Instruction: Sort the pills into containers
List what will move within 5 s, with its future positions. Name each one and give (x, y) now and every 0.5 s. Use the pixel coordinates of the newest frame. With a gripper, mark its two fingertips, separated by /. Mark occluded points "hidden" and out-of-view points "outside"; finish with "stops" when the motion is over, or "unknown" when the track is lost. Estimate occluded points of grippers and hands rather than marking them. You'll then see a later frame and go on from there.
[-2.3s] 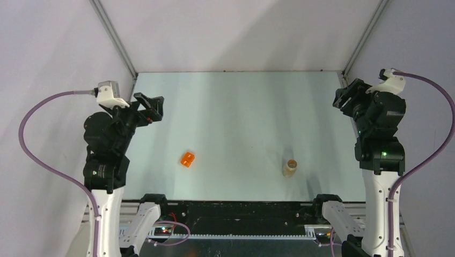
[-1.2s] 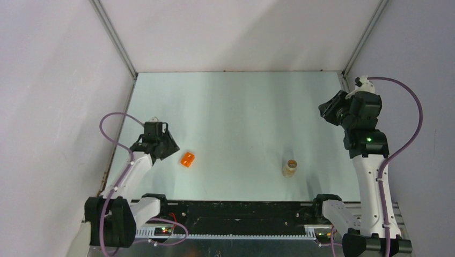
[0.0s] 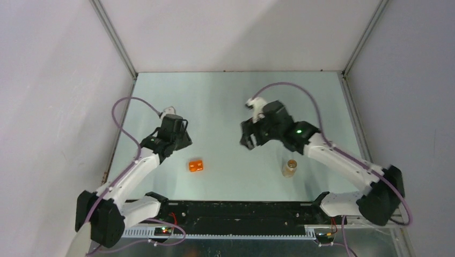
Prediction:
orange pill box: (196, 166) (196, 166) (196, 166) (193, 163) (189, 161) (188, 162) (188, 161) (191, 159) (194, 156) (209, 133) (209, 132)
robot's left gripper: (183, 142)/(189, 139) (160, 137)/(172, 129) (156, 141)/(169, 132) (155, 141)/(168, 132) (154, 140)/(167, 130) (143, 142)/(155, 130) (142, 144)/(153, 132) (144, 147)/(155, 135) (145, 148)/(156, 135) (177, 138)/(189, 130) (200, 131)/(207, 125)
robot's right gripper: (242, 141)/(254, 134) (210, 171)/(215, 158) (203, 175)/(205, 161) (202, 162)/(208, 151) (195, 156)/(206, 149) (187, 163)/(201, 155) (185, 162)/(200, 155) (185, 159)/(198, 152) (189, 154)/(196, 150) (203, 131)/(211, 129) (200, 126)/(208, 126)

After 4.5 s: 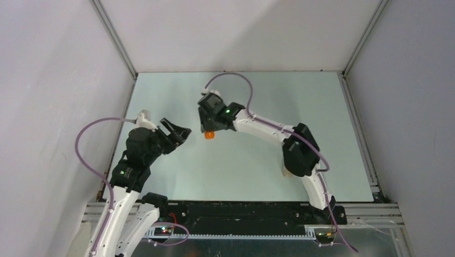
orange pill box: (209, 133) (209, 132) (208, 132) (208, 131) (203, 130) (200, 131) (200, 131) (200, 131) (200, 131) (200, 130) (204, 127)
robot's left gripper: (178, 138)/(190, 130) (200, 131)/(207, 125) (202, 131)/(207, 126) (198, 134)/(205, 128) (198, 135)/(204, 130) (198, 133)/(202, 129) (199, 133)/(201, 131) (200, 134)/(202, 132) (198, 132)/(201, 131) (198, 133)/(201, 132) (201, 129)/(204, 128)
robot's right gripper: (203, 130)/(211, 128) (200, 126)/(208, 126) (200, 127)/(209, 128) (200, 125)/(208, 126) (197, 123)/(205, 125) (193, 124)/(201, 126) (194, 125)/(202, 127) (194, 127)/(211, 130) (196, 125)/(210, 128) (200, 125)/(208, 128) (216, 130)/(218, 131)

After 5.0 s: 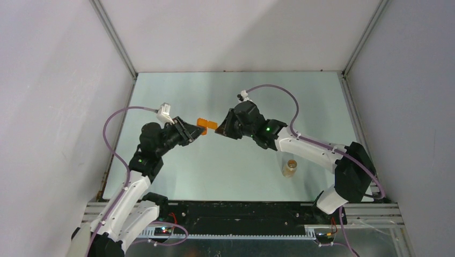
orange pill box: (204, 126) (204, 125) (207, 125) (222, 130) (245, 145) (252, 157) stops
clear pill bottle: (289, 169) (289, 169) (289, 169) (289, 169) (289, 169) (289, 169) (289, 169) (289, 169) (289, 169) (289, 169) (279, 163)
robot's left gripper: (202, 129)/(204, 128) (203, 127)/(205, 126) (204, 126)/(206, 125) (196, 128)/(207, 123) (191, 129)/(203, 123) (191, 131)/(203, 125) (191, 132)/(203, 127) (189, 135)/(202, 129) (188, 134)/(201, 128) (191, 134)/(205, 129) (202, 137)/(216, 136)
robot's right gripper: (217, 130)/(218, 131) (210, 120)/(217, 122) (213, 119)/(214, 120) (225, 124)/(225, 124) (256, 141)/(256, 141) (257, 150)/(257, 150) (255, 149)/(264, 148) (282, 141)/(295, 143) (289, 161)/(305, 164) (286, 166)/(299, 169) (280, 163)/(291, 164)

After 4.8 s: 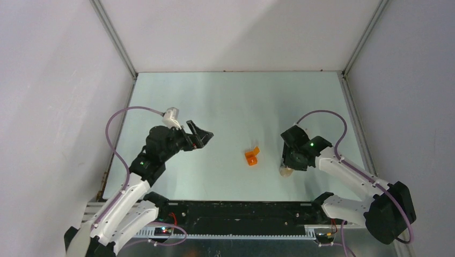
clear pill bottle: (287, 168) (260, 152) (252, 150) (244, 148) (236, 145) (237, 141) (238, 136) (238, 136) (235, 134) (234, 131) (237, 135)
amber bottle cap: (290, 165) hidden hidden hidden (242, 136) hidden hidden hidden hidden (240, 120) (243, 125)
robot's left gripper: (198, 136)/(212, 133) (218, 136)/(231, 146) (236, 148)/(242, 167) (243, 159)/(245, 169) (236, 143)/(241, 153) (235, 139)/(241, 146) (237, 136)/(244, 143) (245, 139)/(248, 146) (232, 130)/(238, 137) (231, 128)/(238, 136) (238, 135)/(241, 144)
robot's right gripper: (284, 166)/(294, 168) (262, 151)/(270, 151) (246, 156)/(252, 154) (244, 160)/(249, 157) (241, 137)/(253, 135) (237, 127)/(248, 128) (241, 126)/(244, 126) (245, 130)/(249, 126) (231, 121)/(242, 122) (235, 120)/(241, 121) (239, 130)/(251, 123)

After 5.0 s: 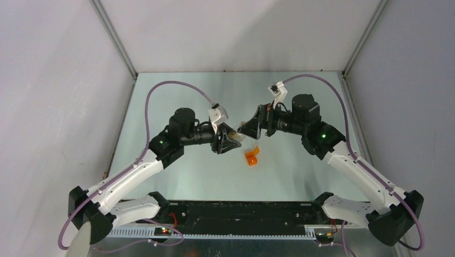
clear pill bottle: (237, 136) (234, 136) (235, 136) (238, 143) (240, 145) (237, 138) (240, 141) (242, 144) (240, 142) (239, 141) (240, 152)
amber bottle cap: (243, 126) (240, 126) hidden (245, 135) (247, 134) hidden hidden (245, 131) hidden (245, 130) (251, 139)
robot's left gripper: (237, 134)/(241, 144) (232, 133)/(237, 143) (232, 134)/(237, 144) (234, 137)/(238, 147) (242, 148)/(242, 158) (237, 135)/(241, 145) (238, 136)/(241, 146) (243, 146)/(244, 157) (239, 138)/(243, 148) (239, 138)/(243, 147) (241, 150)/(241, 161)
robot's right gripper: (238, 129)/(250, 124) (235, 130)/(241, 130) (238, 125)/(245, 125) (240, 131)/(243, 130) (247, 142)/(256, 128) (235, 128)/(247, 127) (238, 128)/(244, 127) (239, 141)/(247, 131) (239, 129)/(250, 127) (239, 129)/(245, 128) (247, 144)/(249, 138)

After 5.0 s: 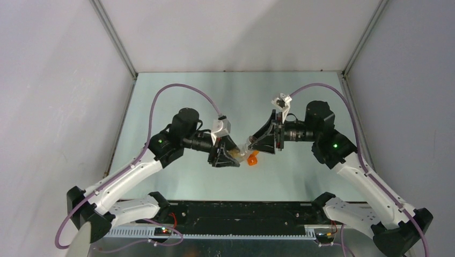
clear pill bottle: (240, 153) (237, 151) (235, 148) (240, 148) (240, 149) (241, 150) hidden hidden hidden (240, 155) (234, 146)
amber bottle cap: (252, 141) hidden hidden hidden (281, 158) stops
robot's left gripper: (241, 153)/(240, 164) (238, 150)/(239, 160) (230, 143)/(234, 153) (233, 149)/(237, 158) (232, 150)/(236, 158) (233, 146)/(238, 155) (233, 146)/(237, 155) (234, 148)/(237, 157) (235, 148)/(237, 158) (235, 149)/(238, 159) (232, 143)/(237, 153)
robot's right gripper: (248, 145)/(250, 139) (260, 126)/(266, 123) (286, 149)/(294, 151) (285, 157)/(293, 159) (276, 155)/(291, 159) (279, 153)/(292, 159) stops

